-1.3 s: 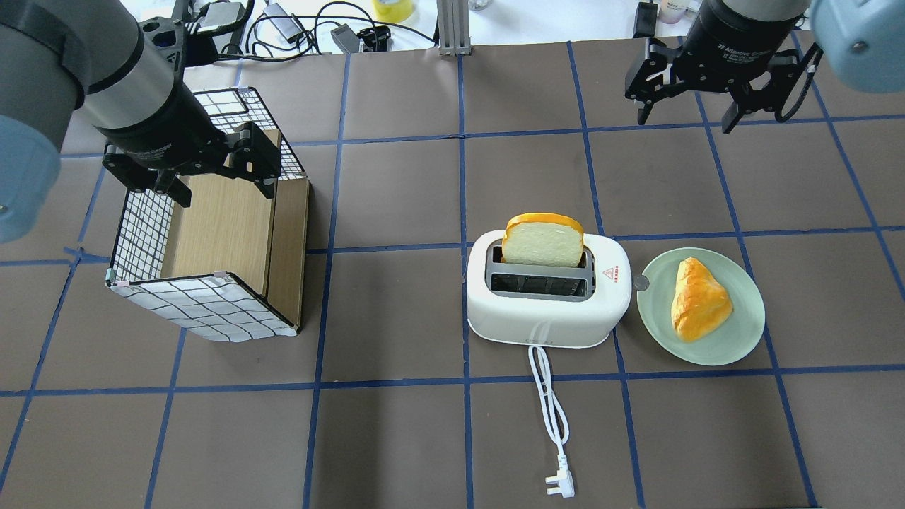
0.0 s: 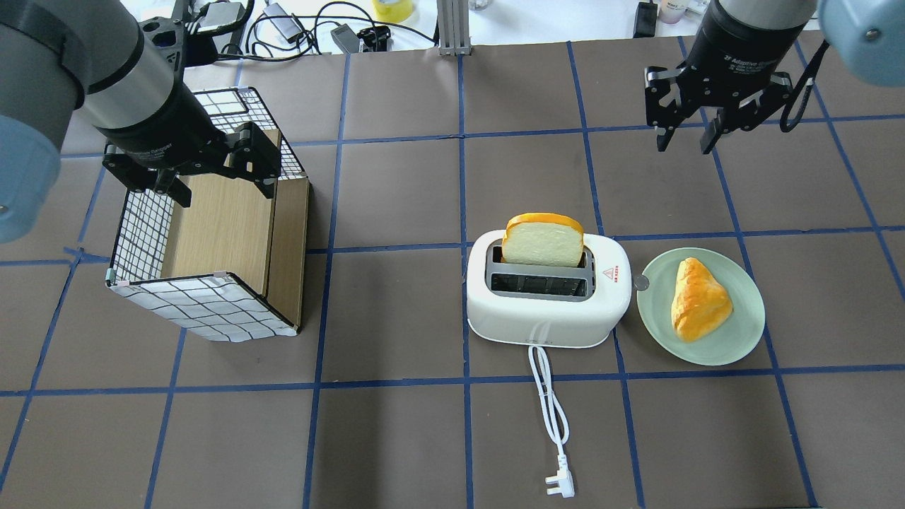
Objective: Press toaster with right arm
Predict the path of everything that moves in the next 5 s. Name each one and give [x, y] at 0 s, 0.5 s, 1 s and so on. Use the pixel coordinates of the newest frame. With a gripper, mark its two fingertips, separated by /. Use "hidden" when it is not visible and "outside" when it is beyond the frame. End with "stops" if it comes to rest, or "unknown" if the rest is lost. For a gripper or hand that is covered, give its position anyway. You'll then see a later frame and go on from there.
robot's right gripper: [661, 155]/[710, 159] [681, 212]/[681, 212] [663, 248]/[664, 248] [654, 268]/[654, 268] [651, 280]/[651, 280] [642, 275]/[642, 275] [639, 282]/[639, 282] [637, 287]/[638, 287] stops

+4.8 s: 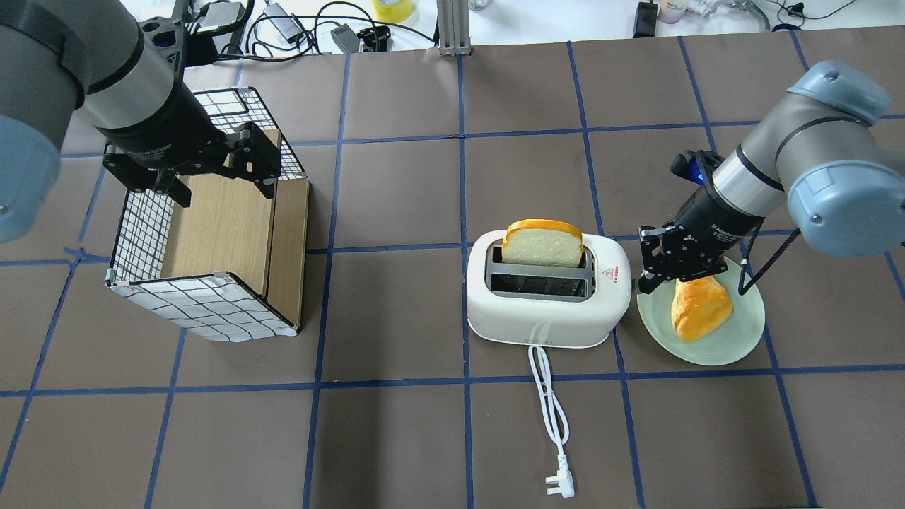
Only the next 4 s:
robot's right gripper: [642, 293]/[642, 293] [640, 294]/[640, 294] [634, 296]/[634, 297] [632, 297]/[633, 297] [639, 288]/[639, 288] [675, 244]/[675, 244] [699, 197]/[700, 197] [681, 180]/[683, 180] [653, 121]/[699, 123]

